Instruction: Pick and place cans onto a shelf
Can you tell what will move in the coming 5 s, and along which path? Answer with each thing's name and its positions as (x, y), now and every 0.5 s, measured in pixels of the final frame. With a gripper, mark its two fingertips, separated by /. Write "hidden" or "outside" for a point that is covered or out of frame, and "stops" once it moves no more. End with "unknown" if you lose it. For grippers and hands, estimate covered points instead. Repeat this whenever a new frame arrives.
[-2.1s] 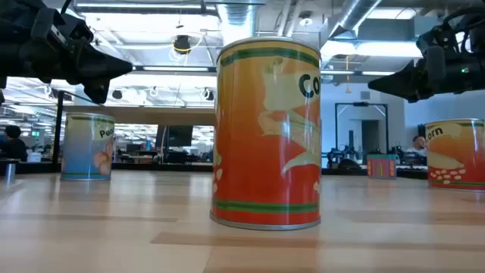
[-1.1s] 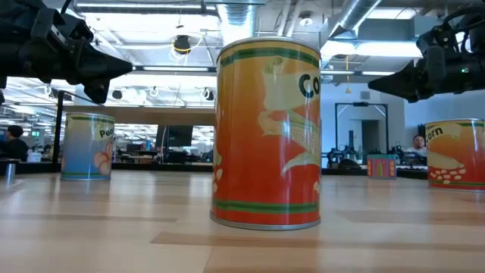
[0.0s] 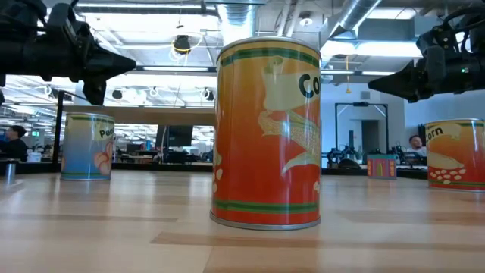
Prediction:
blue peach can: (87, 147) (87, 147) (87, 147) (87, 147) (87, 147) (87, 147) (89, 147) (93, 148) (97, 148) (121, 104) (160, 67)
robot's left gripper: (135, 66)/(135, 66) (136, 67)/(136, 67) (132, 54)/(132, 54) (143, 26)/(143, 26) (142, 55)/(142, 55) (91, 72)/(88, 68) (95, 101)/(86, 102) (93, 120)/(85, 125) (96, 124)/(94, 125) (118, 75)/(117, 75) (159, 33)/(159, 33)

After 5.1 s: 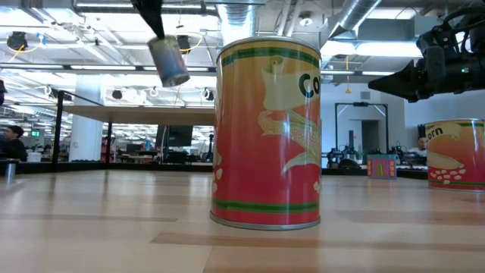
blue peach can: (168, 61) (166, 88) (164, 91) (161, 95) stops
robot's left gripper: (162, 41)/(162, 41) (167, 71)/(167, 71) (161, 80)/(161, 80) (161, 81)/(161, 81) (161, 81)/(161, 81) (160, 81)/(160, 81) (160, 81)/(160, 81) (160, 81)/(160, 81) (160, 81)/(160, 81) (166, 47)/(166, 47) outside

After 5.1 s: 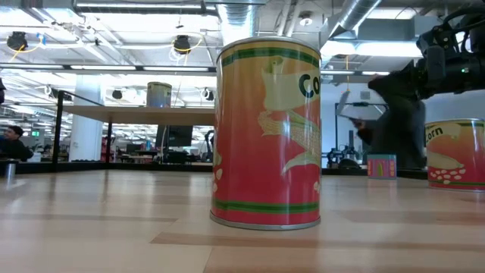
green dotted can: hidden hidden hidden hidden hidden (180, 145) (132, 148) (88, 147) (75, 158) stops
robot's left gripper: outside (192, 30)/(191, 29) (209, 73)/(208, 73) (227, 129)/(223, 131) (226, 152)/(222, 157) (214, 139)/(214, 139) (134, 130)/(134, 131) (94, 136)/(94, 136) (88, 138)/(87, 138) (95, 128)/(91, 129) (86, 122)/(75, 122)

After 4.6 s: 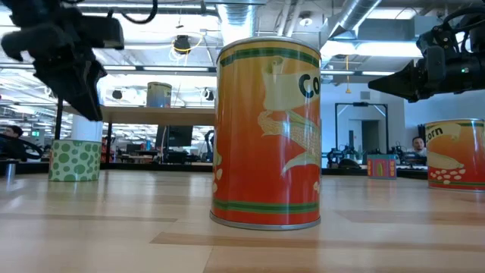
green dotted can: (75, 161) (75, 161) (75, 161) (79, 161) (103, 138) (158, 60) (151, 46) (121, 76) (121, 100) (124, 102) (130, 105)
robot's left gripper: (99, 120)/(94, 120) (86, 122)/(73, 122) (75, 134)/(61, 138) (74, 146)/(63, 151) (85, 141)/(84, 142) (162, 30)/(162, 30) (149, 38)/(149, 38) (122, 71)/(122, 71) (128, 95)/(128, 95) (131, 100)/(131, 100) (135, 100)/(136, 100)

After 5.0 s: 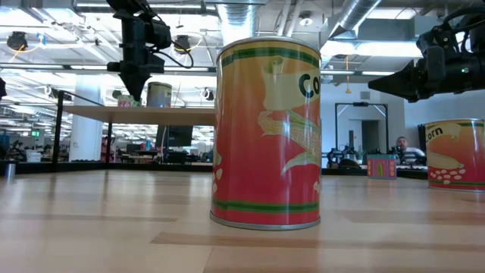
robot's left gripper: (135, 100)/(136, 100) (132, 99)/(134, 99) (132, 77)/(135, 77) (152, 38)/(152, 38) (152, 14)/(152, 14) (147, 16)/(147, 16) (141, 32)/(141, 32) (139, 30)/(139, 30) (139, 31)/(139, 31) (141, 33)/(141, 33) (141, 35)/(141, 35)
robot's right gripper: (368, 87)/(368, 87) (368, 87)/(368, 87) (368, 87)/(368, 87) (368, 87)/(368, 87) (368, 87)/(368, 87) (368, 87)/(368, 87) (368, 82)/(368, 82) (370, 70)/(370, 70) (385, 105)/(387, 105) (374, 124)/(383, 124) (369, 150)/(381, 148)

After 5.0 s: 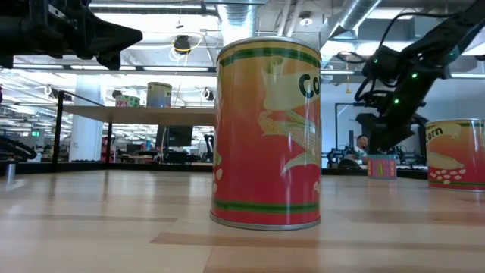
pink and teal can: (382, 167) (380, 167) (377, 146) (286, 148) (210, 151) (193, 158) (179, 163) stops
robot's left gripper: (141, 35)/(141, 35) (140, 41)/(140, 41) (140, 47)/(140, 47) (140, 47)/(140, 47) (140, 49)/(140, 49) (139, 52)/(139, 52) (139, 58)/(139, 58) (140, 80)/(140, 80) (158, 82)/(158, 82) (169, 94)/(168, 93) (179, 120)/(174, 122)
robot's right gripper: (369, 150)/(381, 148) (367, 158)/(371, 158) (360, 130)/(361, 131) (275, 131)/(276, 132) (198, 140)/(199, 140) (165, 150)/(170, 149) (179, 106)/(181, 106) (237, 98)/(237, 99) (276, 88)/(276, 88) (280, 87)/(279, 87) (279, 85)/(279, 85)

